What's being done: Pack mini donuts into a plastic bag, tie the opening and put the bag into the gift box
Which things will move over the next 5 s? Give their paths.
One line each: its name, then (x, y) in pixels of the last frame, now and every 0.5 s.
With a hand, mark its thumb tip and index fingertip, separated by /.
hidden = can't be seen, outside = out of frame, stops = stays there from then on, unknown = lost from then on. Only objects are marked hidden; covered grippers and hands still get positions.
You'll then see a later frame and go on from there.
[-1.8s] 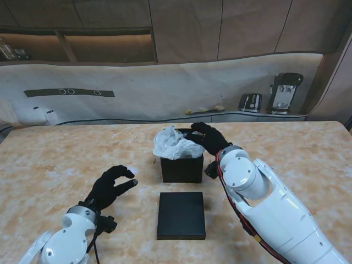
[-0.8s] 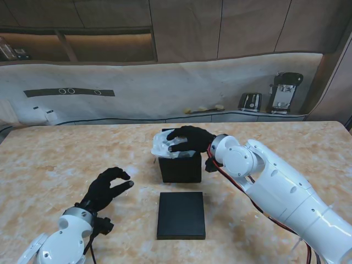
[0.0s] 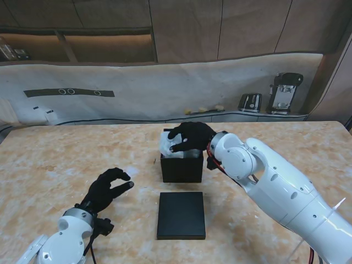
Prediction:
left hand: (132, 184)/(129, 179) (132, 184)/(129, 179) (131, 183)/(128, 178) (130, 183)/(128, 178) (131, 183)/(128, 178) (132, 183)/(129, 177) (133, 182)/(131, 177) (140, 182)/(136, 170) (148, 184)/(142, 167) (153, 188)/(146, 175) (158, 196)/(152, 185)
right hand: (172, 149)/(169, 137) (175, 155)/(170, 146) (175, 155)/(172, 147) (176, 156)/(174, 147) (176, 156)/(173, 146) (177, 150)/(175, 138) (178, 141)/(177, 126) (194, 149)/(199, 131) (208, 171)/(216, 154) (207, 187)/(213, 176) (203, 196)/(209, 189)

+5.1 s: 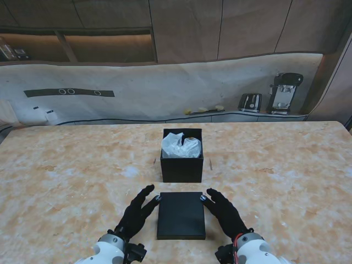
black square box lid: (181, 216) (181, 216) (181, 216) (181, 216) (181, 216) (182, 217) (181, 216) (180, 212) (178, 207) (178, 197) (178, 185)
left hand: (159, 197)/(153, 186) (162, 198)/(153, 189) (164, 196)/(156, 190) (164, 195)/(157, 191) (164, 194)/(159, 192) (163, 194)/(159, 192) (159, 193)/(158, 191) (157, 191)/(157, 187) (155, 187)/(155, 181) (153, 179)/(155, 171) (154, 166)/(156, 158)
right hand: (202, 197)/(208, 190) (199, 201)/(205, 195) (195, 200)/(203, 195) (193, 199)/(200, 194) (192, 199)/(199, 194) (194, 199)/(200, 195) (195, 199)/(201, 195) (196, 198)/(200, 193) (197, 196)/(199, 189) (198, 189)/(199, 182) (198, 177)/(199, 170)

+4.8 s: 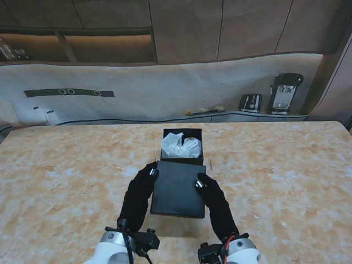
black square box lid: (178, 190) (178, 175) (179, 162) (180, 152) (179, 145) (179, 140) (179, 139) (180, 140) stops
left hand: (153, 172)/(156, 163) (154, 155)/(156, 149) (155, 142)/(158, 138) (158, 133)/(157, 130) (160, 125)/(158, 124) (161, 119)/(158, 119) (162, 115)/(160, 117) (163, 114)/(161, 117) (165, 113)/(163, 117) stops
right hand: (199, 183)/(199, 175) (198, 166)/(199, 159) (196, 151)/(198, 146) (196, 137)/(198, 133) (195, 127)/(198, 125) (193, 121)/(198, 120) (192, 119)/(197, 119) (192, 119)/(197, 120) (192, 119)/(198, 122) (192, 121)/(198, 123) (190, 123)/(197, 125)

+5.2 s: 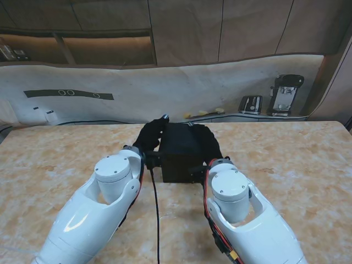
left hand: (166, 116)/(164, 120) (167, 118)/(163, 120) (167, 119)/(163, 120) (165, 120)/(162, 120) (165, 126)/(163, 120) (165, 143)/(163, 123) (168, 157)/(170, 128) (172, 166)/(178, 133) (173, 170)/(181, 138) (172, 168)/(180, 135) (173, 166)/(180, 135)
right hand: (190, 124)/(197, 125) (189, 124)/(197, 125) (191, 124)/(197, 123) (195, 123)/(201, 121) (203, 123)/(209, 120) (215, 126)/(222, 120) (223, 140)/(231, 127) (225, 148)/(235, 134) (225, 152)/(236, 136) (225, 154)/(235, 139) (225, 156)/(236, 141)

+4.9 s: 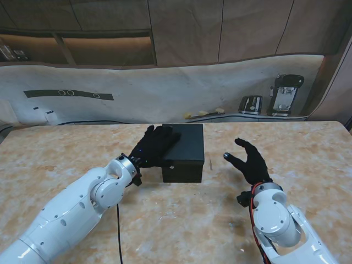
left hand: (173, 167)/(180, 135) (172, 164)/(177, 133) (172, 162)/(175, 131) (170, 155)/(171, 127) (164, 147)/(163, 130) (161, 146)/(161, 132) (162, 147)/(162, 133) (162, 148)/(162, 134) (160, 146)/(160, 131) (154, 141)/(153, 124) (145, 160)/(142, 143)
right hand: (225, 156)/(236, 141) (225, 158)/(235, 143) (225, 158)/(234, 144) (219, 148)/(226, 134) (206, 146)/(210, 130) (204, 148)/(208, 133) (202, 147)/(204, 132) (200, 149)/(202, 132) (202, 148)/(203, 130) (206, 143)/(209, 124) (214, 161)/(218, 139)

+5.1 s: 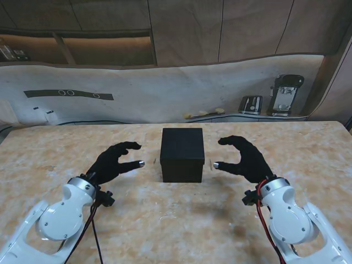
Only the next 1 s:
left hand: (143, 163)/(140, 147) (141, 184)/(138, 167) (143, 189)/(140, 172)
right hand: (215, 165)/(219, 142) (218, 184)/(223, 160) (218, 188)/(224, 164)

